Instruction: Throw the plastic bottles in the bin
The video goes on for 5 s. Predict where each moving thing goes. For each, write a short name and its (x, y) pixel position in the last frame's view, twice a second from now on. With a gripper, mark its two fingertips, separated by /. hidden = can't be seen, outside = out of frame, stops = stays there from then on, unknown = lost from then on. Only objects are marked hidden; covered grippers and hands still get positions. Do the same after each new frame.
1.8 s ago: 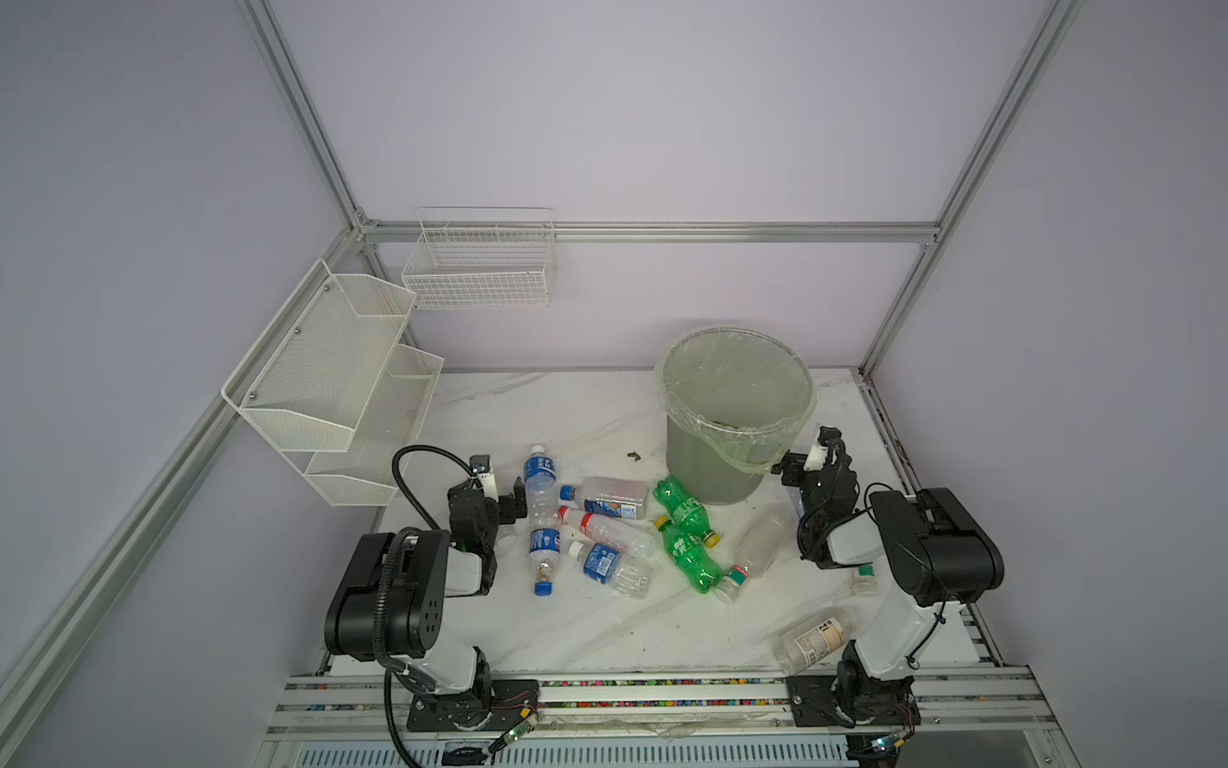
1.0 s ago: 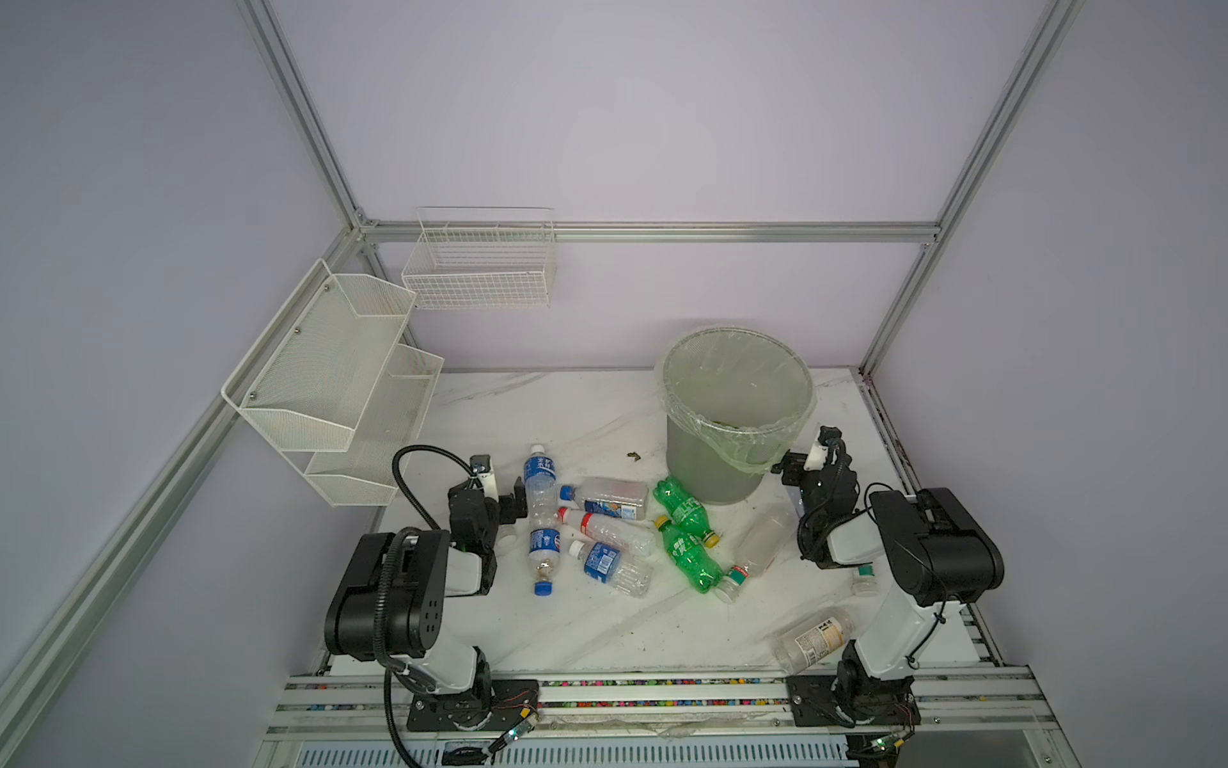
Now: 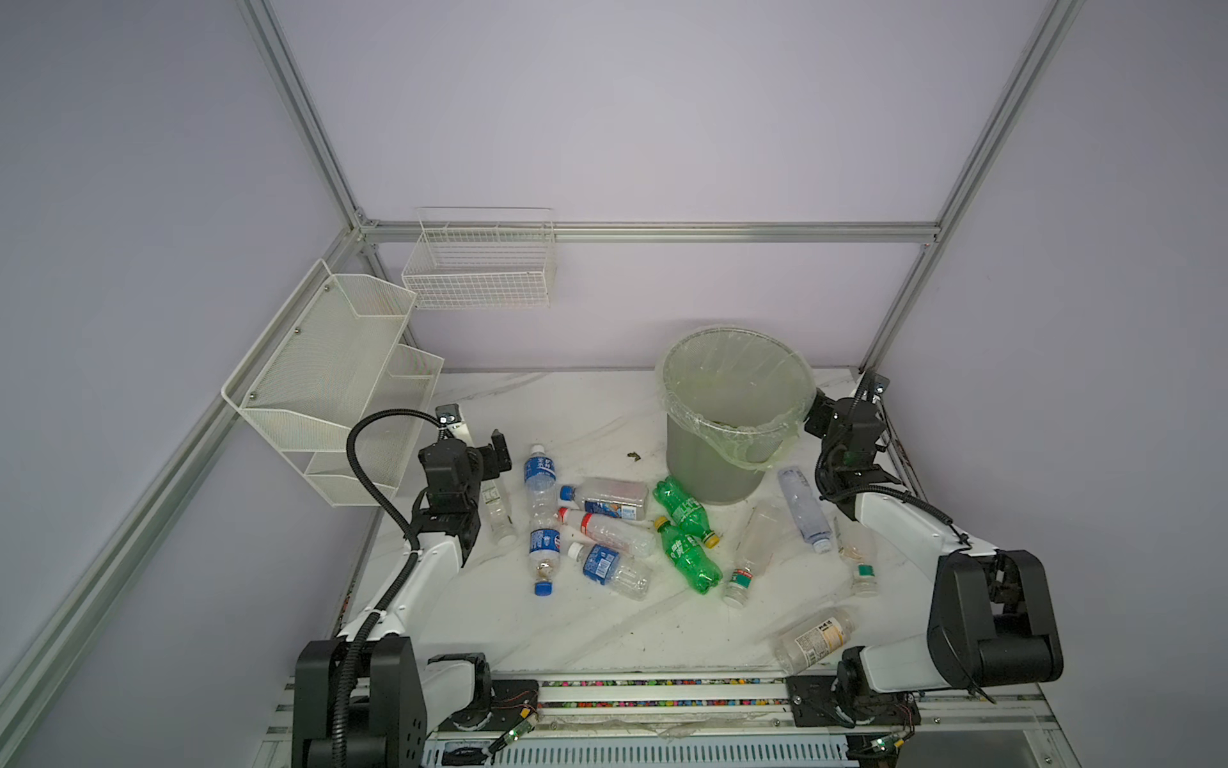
clear bluish bottle with white cap: (804, 507) (804, 507) (804, 507) (804, 507) (803, 506) (802, 505) (842, 461) (892, 405) (883, 411) (796, 340) hidden
robot's left gripper: (446, 442)/(497, 433) (489, 419)/(535, 413) (495, 418)/(539, 410) (500, 421)/(542, 410) (501, 421)/(543, 409) (494, 432)/(536, 419) stops
robot's right gripper: (817, 390)/(862, 412) (815, 431)/(861, 450) (810, 455)/(853, 471) (789, 482)/(828, 496) (780, 499)/(818, 510) (789, 491)/(808, 498) (830, 440)/(849, 448) (876, 391)/(900, 402) (863, 398)/(887, 403) (779, 328)/(808, 333) (803, 330)/(853, 344)

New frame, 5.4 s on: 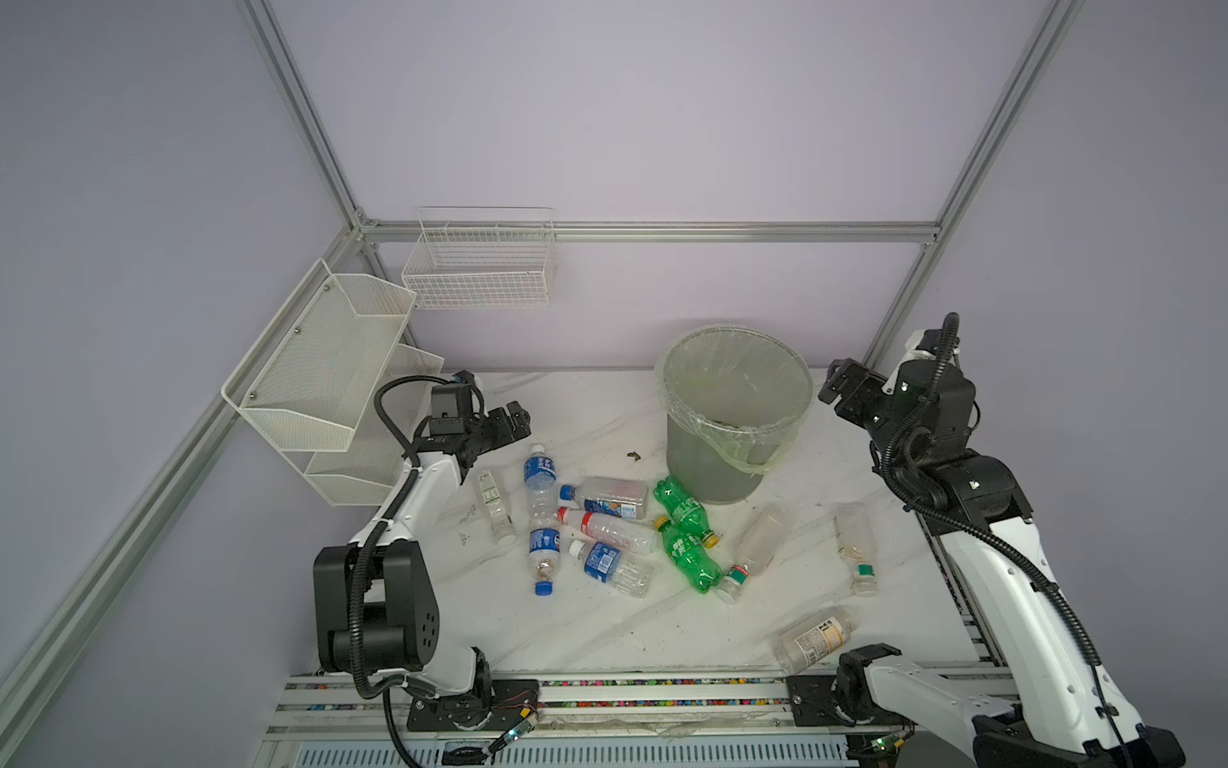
clear bottle with green neck band: (856, 547) (856, 547) (856, 547) (856, 547) (853, 546) (851, 533) (852, 503) (862, 480) (877, 449) (892, 418) (906, 394)
robot's right gripper: (834, 363)/(886, 390) (860, 396)/(909, 430) (850, 458)/(897, 490) (838, 497)/(887, 522) (831, 512)/(879, 536) (835, 519)/(864, 534) (845, 485)/(865, 495) (856, 457)/(877, 469) (888, 408)/(911, 422) (904, 388)/(928, 403) (910, 358)/(934, 370)

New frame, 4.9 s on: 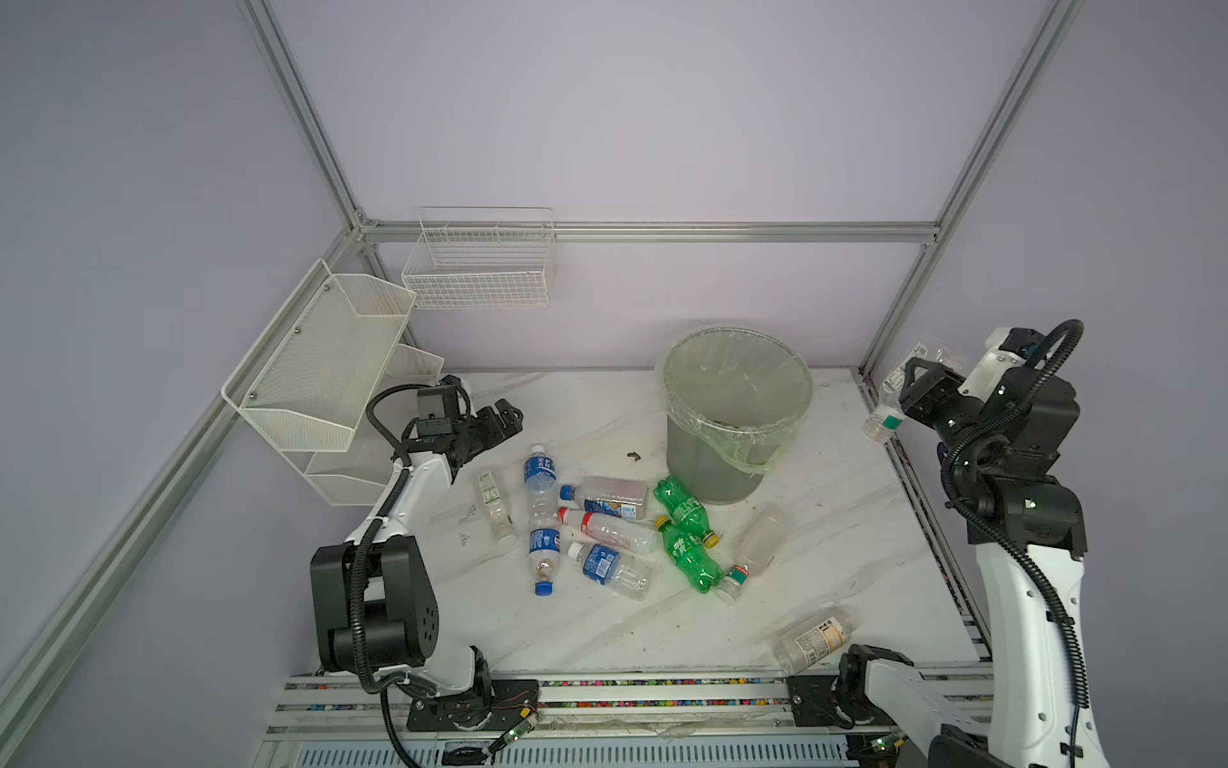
robot's left gripper: (484, 436)/(520, 414) (484, 436)/(520, 414) (485, 436)/(521, 414) (481, 436)/(519, 415) (482, 436)/(520, 415) (476, 440)/(515, 418) (462, 466)/(505, 441) (461, 482)/(504, 460) (462, 489)/(501, 470) (468, 497)/(505, 480) (481, 500)/(510, 488)
robot's right gripper: (911, 362)/(936, 375) (910, 376)/(935, 382) (887, 347)/(907, 355) (780, 319)/(826, 334) (840, 324)/(894, 345) (866, 347)/(917, 375) (859, 380)/(905, 407) (855, 391)/(900, 417) stops

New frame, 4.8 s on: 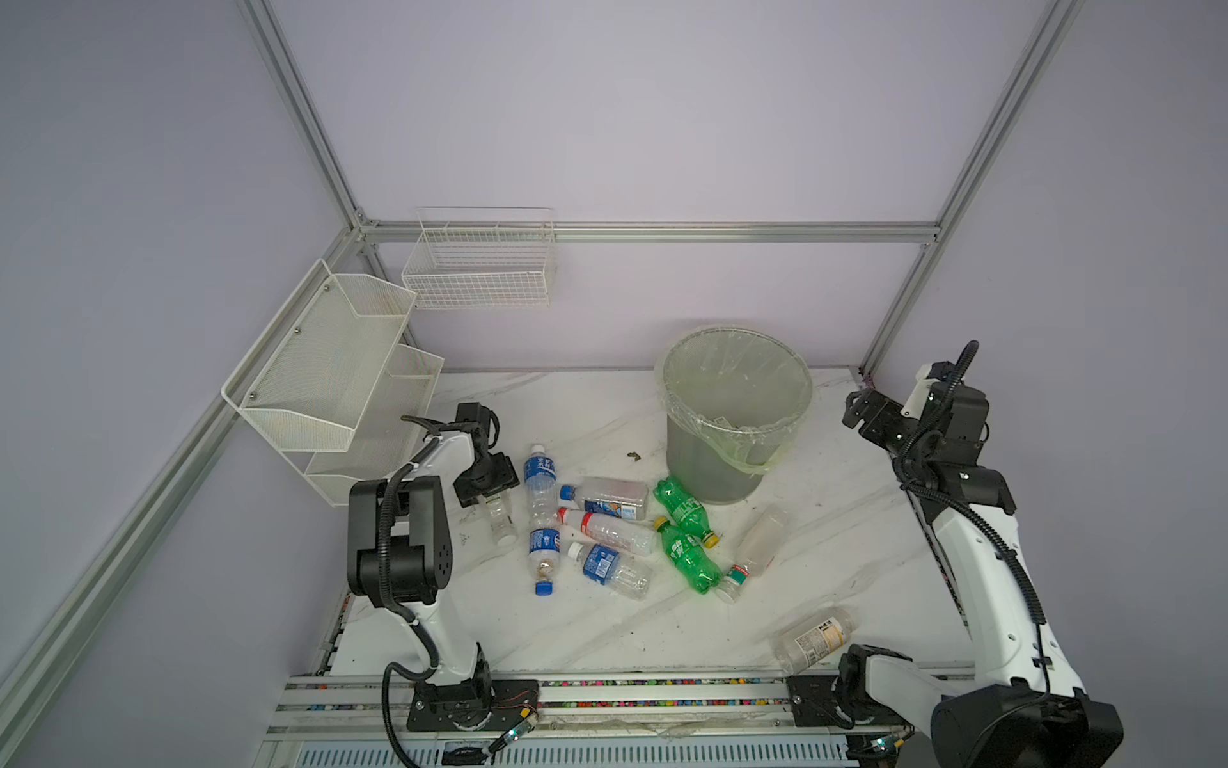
clear bottle with white and green label: (493, 505) (495, 507) (503, 462) (555, 379) (619, 370) (667, 331) hidden hidden hidden hidden hidden
robot's left gripper: (479, 500)/(511, 486) (484, 498)/(507, 490) (486, 460)/(508, 450) (532, 354)/(549, 345) (610, 349)/(626, 346) (643, 303)/(665, 301) (652, 305)/(695, 300) (548, 312)/(594, 303) (529, 373)/(575, 359) (516, 410)/(562, 392) (513, 428)/(559, 414)
robot's right gripper: (850, 396)/(895, 420) (851, 396)/(896, 420) (852, 396)/(897, 420) (850, 399)/(895, 424) (854, 401)/(899, 425) (853, 399)/(899, 424) (855, 398)/(901, 423) (855, 399)/(900, 423) (854, 399)/(900, 423) (849, 404)/(892, 429) (840, 425)/(882, 453)

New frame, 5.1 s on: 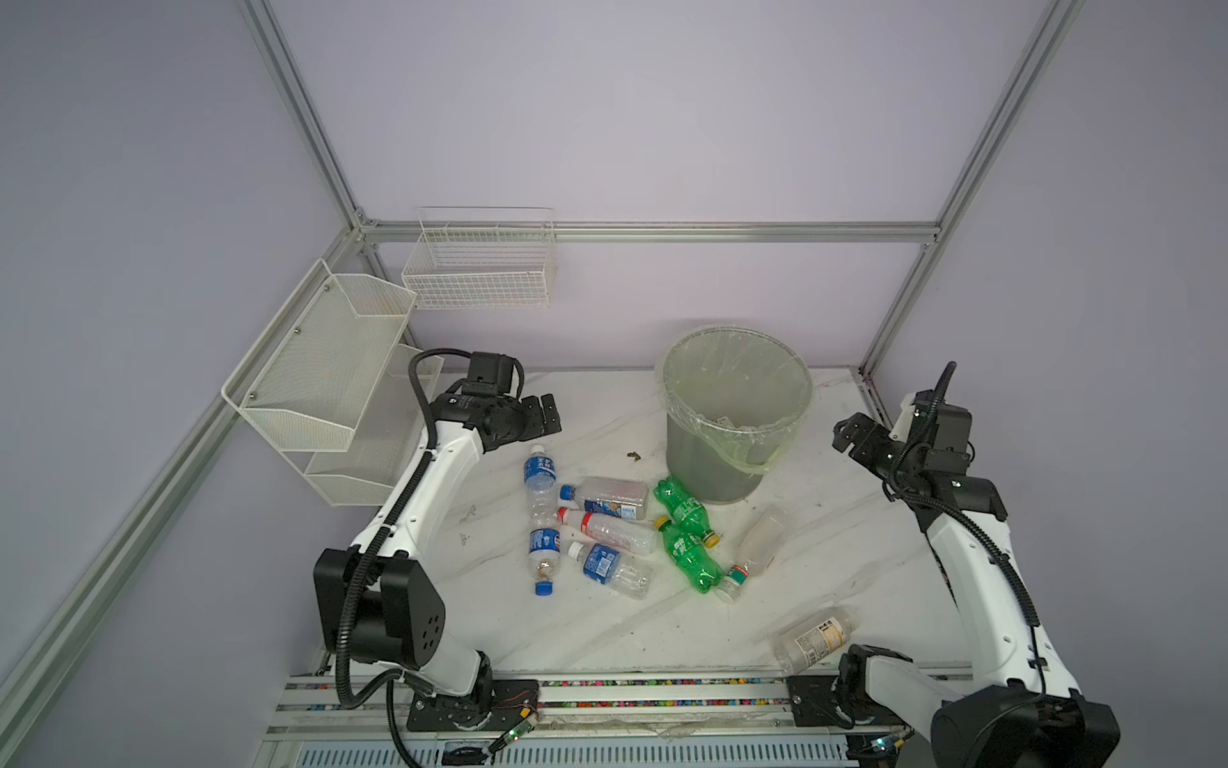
blue-label bottle with white cap: (541, 484) (541, 484) (540, 484) (539, 484) (537, 484) (537, 482) (537, 479) (551, 435) (564, 393) (558, 348) (567, 363)
robot's left gripper: (512, 431)/(558, 419) (513, 460)/(558, 447) (516, 478)/(560, 466) (516, 485)/(557, 475) (522, 489)/(556, 481) (528, 485)/(550, 480) (526, 484)/(547, 480) (548, 433)/(567, 426) (563, 391)/(580, 385) (555, 354)/(573, 352) (560, 367)/(576, 365)

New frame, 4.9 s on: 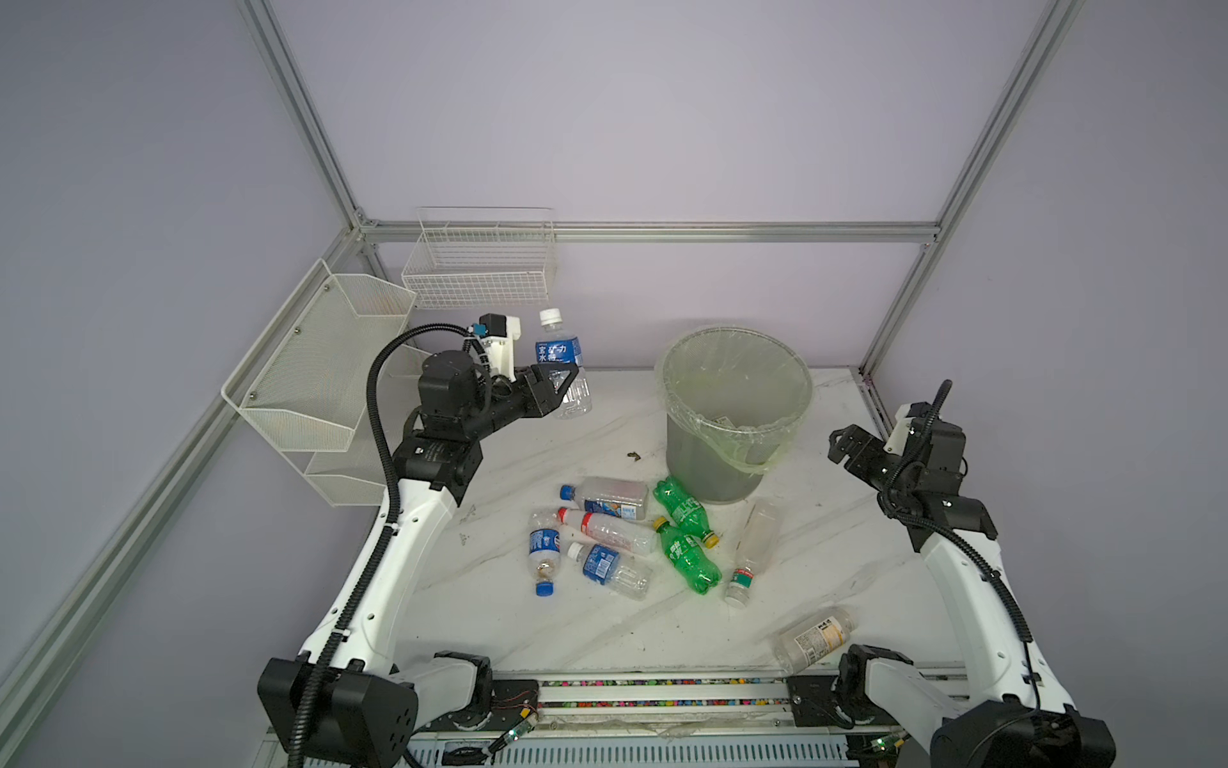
blue-label bottle with white cap: (562, 363) (588, 361) (682, 330) (732, 392) (741, 417) stops
robot's left gripper: (559, 370)/(575, 368) (576, 370)/(592, 369) (678, 311)/(701, 314) (569, 306)/(614, 299) (532, 358)/(576, 345) (510, 386)/(550, 369) (514, 402)/(553, 387) stops
robot's right gripper: (833, 434)/(874, 460) (837, 432)/(878, 458) (843, 433)/(885, 459) (843, 433)/(887, 459) (839, 435)/(880, 461) (836, 440)/(876, 469) (830, 448)/(868, 480) (826, 478)/(864, 512) (822, 497)/(857, 535) (802, 510)/(835, 549) (777, 504)/(810, 542)

